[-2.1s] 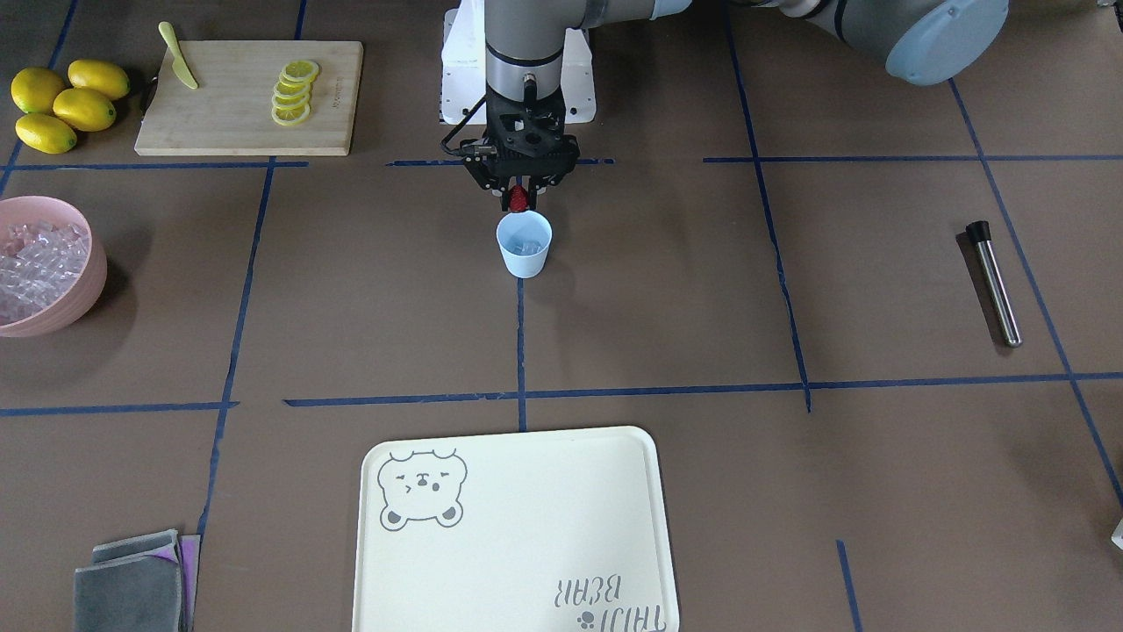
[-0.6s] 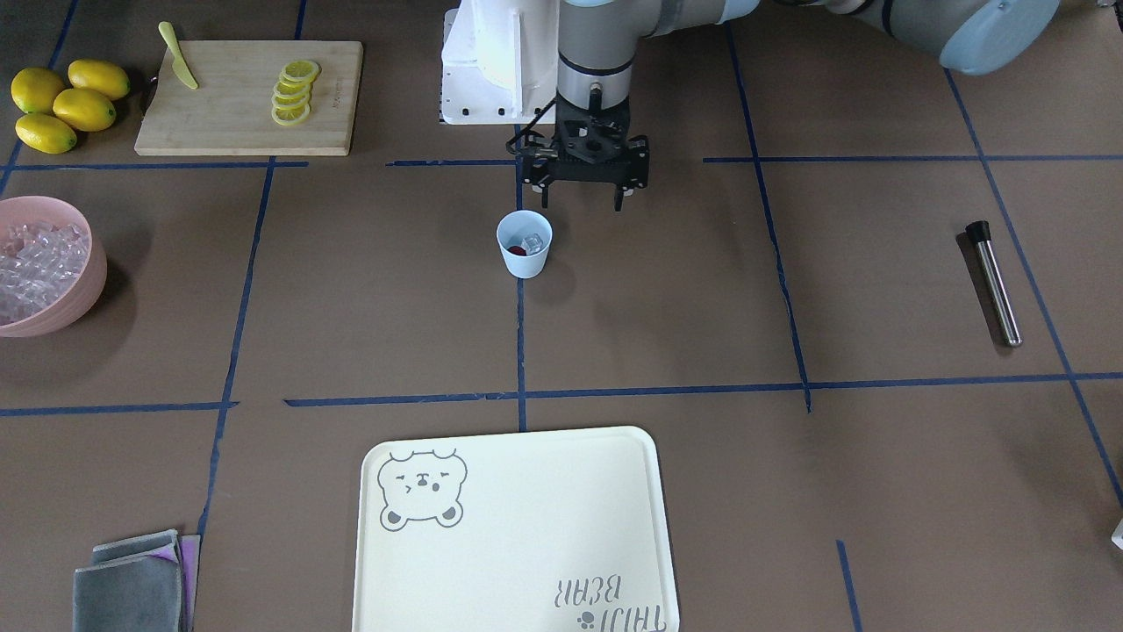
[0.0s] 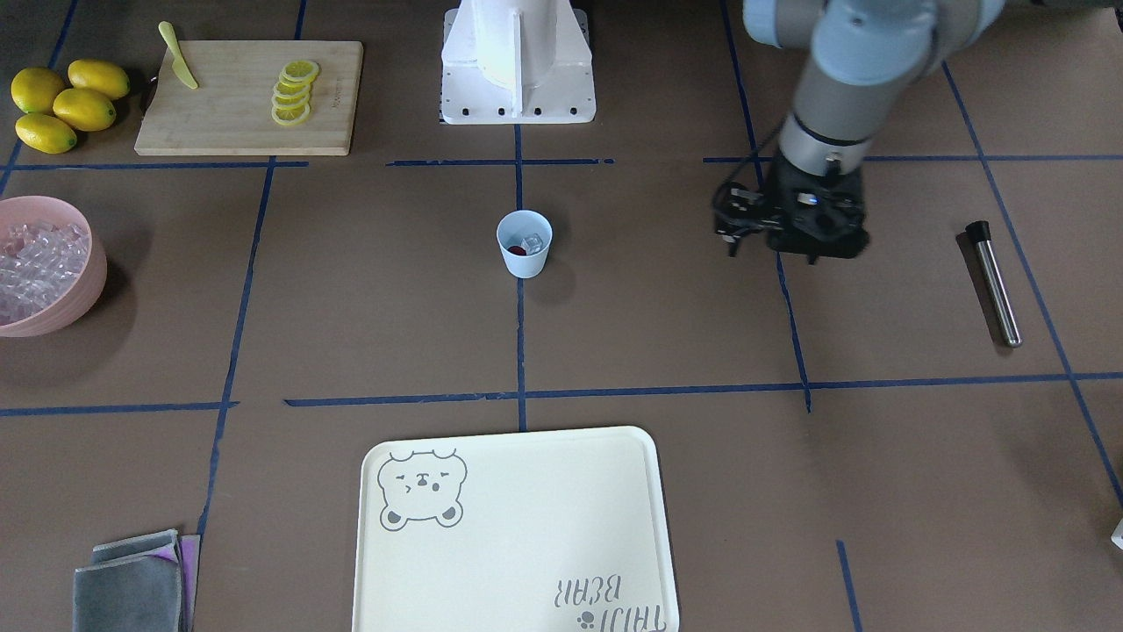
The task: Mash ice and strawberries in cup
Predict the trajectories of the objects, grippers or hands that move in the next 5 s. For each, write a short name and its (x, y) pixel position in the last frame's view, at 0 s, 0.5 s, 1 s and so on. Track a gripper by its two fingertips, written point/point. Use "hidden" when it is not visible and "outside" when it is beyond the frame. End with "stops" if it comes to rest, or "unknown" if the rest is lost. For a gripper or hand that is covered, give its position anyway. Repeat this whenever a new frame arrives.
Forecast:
steel muddler with black tip: (995, 283) (995, 283) (995, 283) (995, 283) (995, 283) (995, 283) (993, 283) (990, 284) (891, 287) (791, 290) (685, 259)
robot's left gripper: (810, 260)/(738, 252) (1069, 311)/(989, 296) outside/(1097, 304) outside/(1092, 325) (1072, 321)/(1013, 315) (1037, 308)/(981, 301) (1022, 307)/(979, 301) (998, 311)/(981, 307) (948, 337)/(929, 328) (834, 340)/(816, 323) (698, 281)/(685, 259)

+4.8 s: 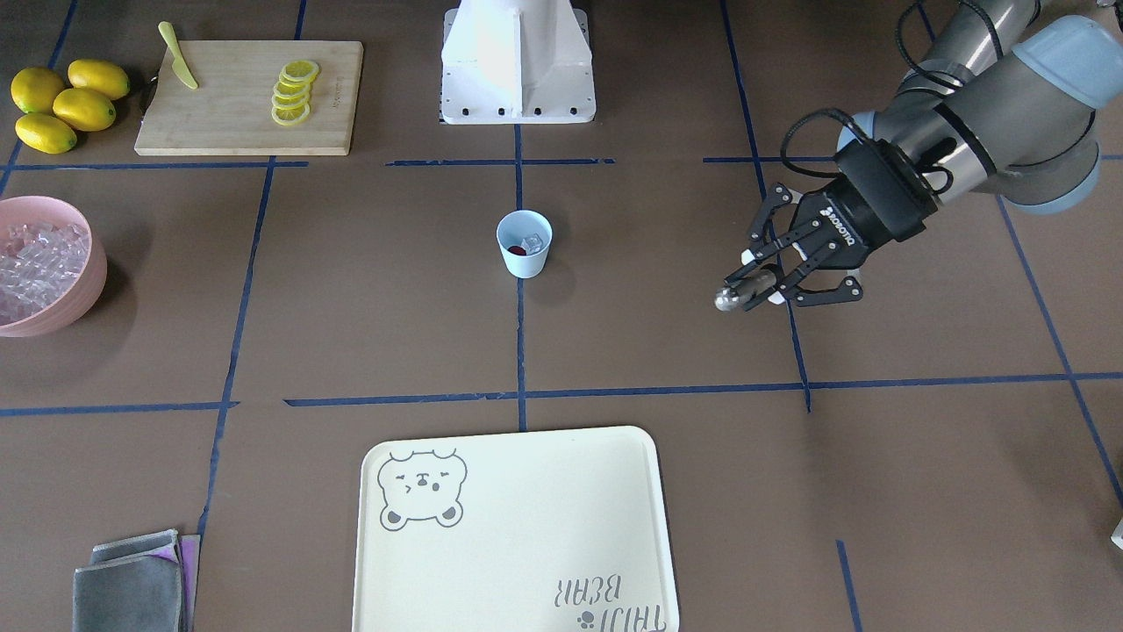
steel muddler with black tip: (739, 291) (625, 222) (561, 192) (532, 188) (520, 186) (519, 186) (516, 185) (512, 184) (514, 191) (515, 175) (517, 143)
robot's left gripper: (749, 310)/(734, 289) (630, 241)/(620, 219) (532, 169)/(524, 148) (519, 185)/(514, 167) (515, 181)/(510, 163) (514, 183)/(509, 166) (506, 179)/(501, 163) (505, 182)/(500, 166) (507, 188)/(501, 171) (486, 175)/(479, 158) (484, 135)/(473, 118)

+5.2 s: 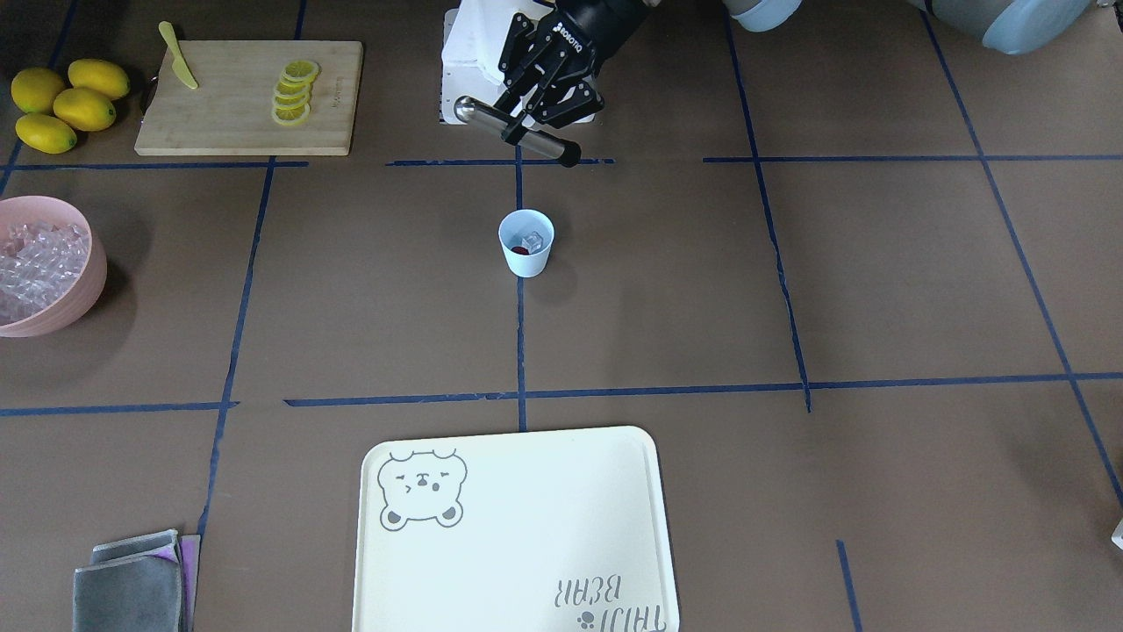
steel muddler with black tip: (518, 132) (613, 177) (728, 230) (867, 285) (922, 280) (978, 275) (1025, 271) (1008, 274) (997, 276) stops
robot's left gripper: (505, 141)/(492, 125) (598, 183)/(581, 171) (734, 240)/(713, 231) (942, 313)/(916, 310) (1028, 304)/(1006, 304) (1040, 283)/(1021, 283) (1044, 296)/(1027, 297) (1026, 299)/(1009, 300) (1011, 297)/(991, 297) (1028, 292)/(972, 290) (1121, 278)/(1059, 269)

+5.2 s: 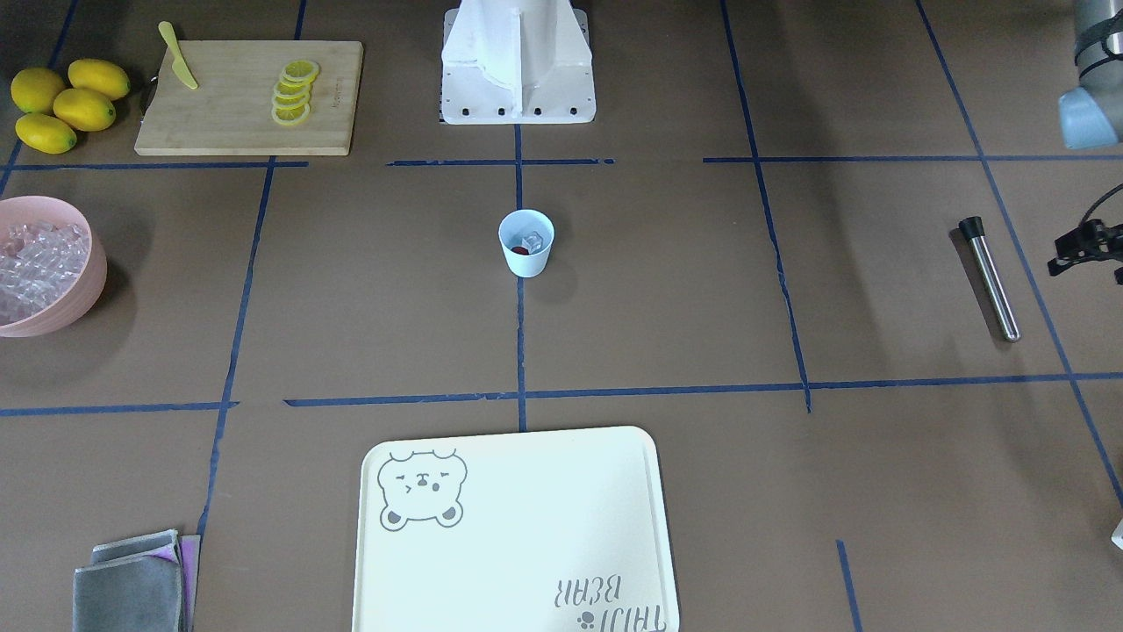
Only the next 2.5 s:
robot's left gripper: outside/(1105, 252) outside stops

